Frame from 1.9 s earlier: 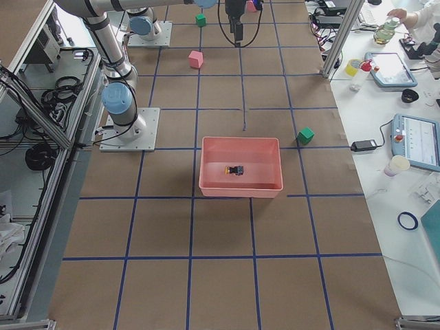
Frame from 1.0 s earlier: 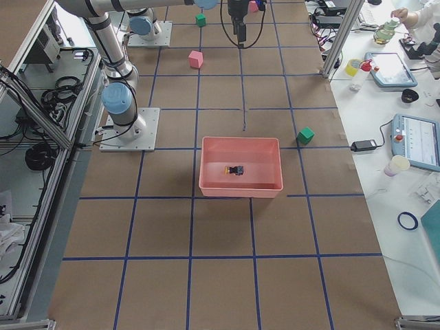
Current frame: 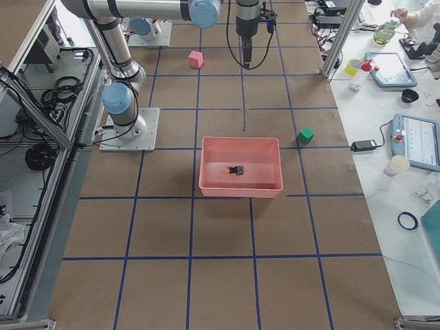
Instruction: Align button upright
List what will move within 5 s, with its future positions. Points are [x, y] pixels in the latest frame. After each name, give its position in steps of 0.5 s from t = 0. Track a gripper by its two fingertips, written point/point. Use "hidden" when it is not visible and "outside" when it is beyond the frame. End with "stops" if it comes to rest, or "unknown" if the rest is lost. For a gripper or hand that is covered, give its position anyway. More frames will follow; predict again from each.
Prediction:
robot's right gripper: [245, 52]/[247, 67] [256, 77]/[256, 93] [259, 106]/[259, 124] [249, 135]/[252, 154] [242, 149]/[245, 168] [240, 156]/[243, 174] [239, 160]/[242, 178] [238, 160]/[240, 178] [238, 163]/[241, 181] stops

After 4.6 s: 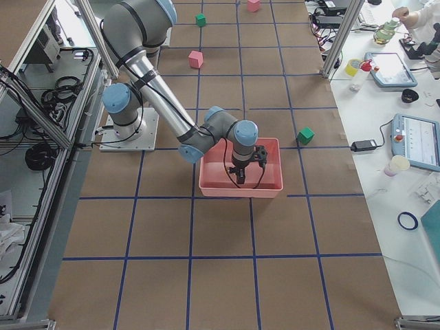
black push button with yellow cap: [234, 170] [234, 171] [234, 171] [237, 167] [246, 150] [254, 133] [256, 114] [252, 94] [247, 73] [244, 64] [241, 66]
robot's right gripper: [238, 164]/[239, 182] [236, 165]/[237, 182] [234, 168]/[235, 182] [235, 171]/[235, 179] [243, 166]/[244, 174] [256, 140]/[258, 148] [259, 101]/[261, 108] [252, 72]/[253, 78] [247, 63]/[247, 69] [242, 64]/[243, 69] [240, 65]/[241, 71]

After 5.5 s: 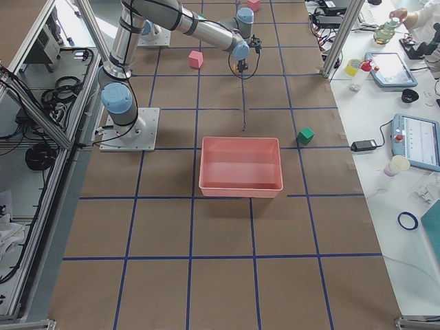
robot's left gripper: outside outside outside outside outside outside outside/[243, 3] [240, 17]/[240, 26] [236, 36]/[237, 45] [236, 51]/[238, 62] [236, 61]/[238, 71]
robot's right gripper: [239, 67]/[239, 72] [236, 69]/[236, 74] [236, 65]/[237, 73] [238, 55]/[240, 65] [238, 51]/[240, 63] [238, 39]/[241, 53] [236, 37]/[240, 50] [237, 39]/[240, 53] stops

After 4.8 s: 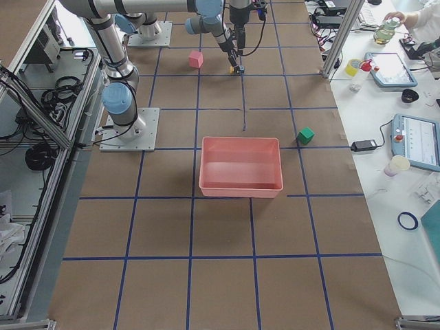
black push button with yellow cap: [237, 69] [237, 69] [240, 64] [243, 59] [246, 53] [246, 54] [246, 56] [246, 61] [243, 66] stops
robot's left gripper: [236, 58]/[238, 68] [235, 63]/[236, 73] [234, 66]/[234, 74] [235, 67]/[235, 71] [243, 53]/[244, 58] [244, 47]/[245, 51] [241, 58]/[246, 60] [241, 63]/[247, 65] [238, 67]/[244, 69] [237, 69]/[243, 71] [236, 66]/[248, 70]

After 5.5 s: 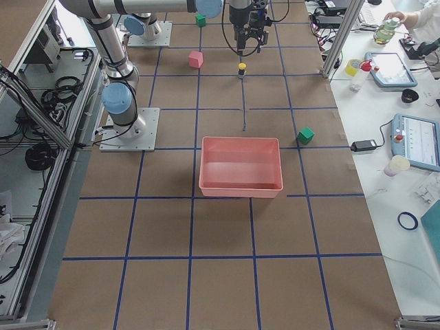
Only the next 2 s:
robot's left gripper: [243, 50]/[257, 54] [243, 15]/[255, 19] outside outside outside

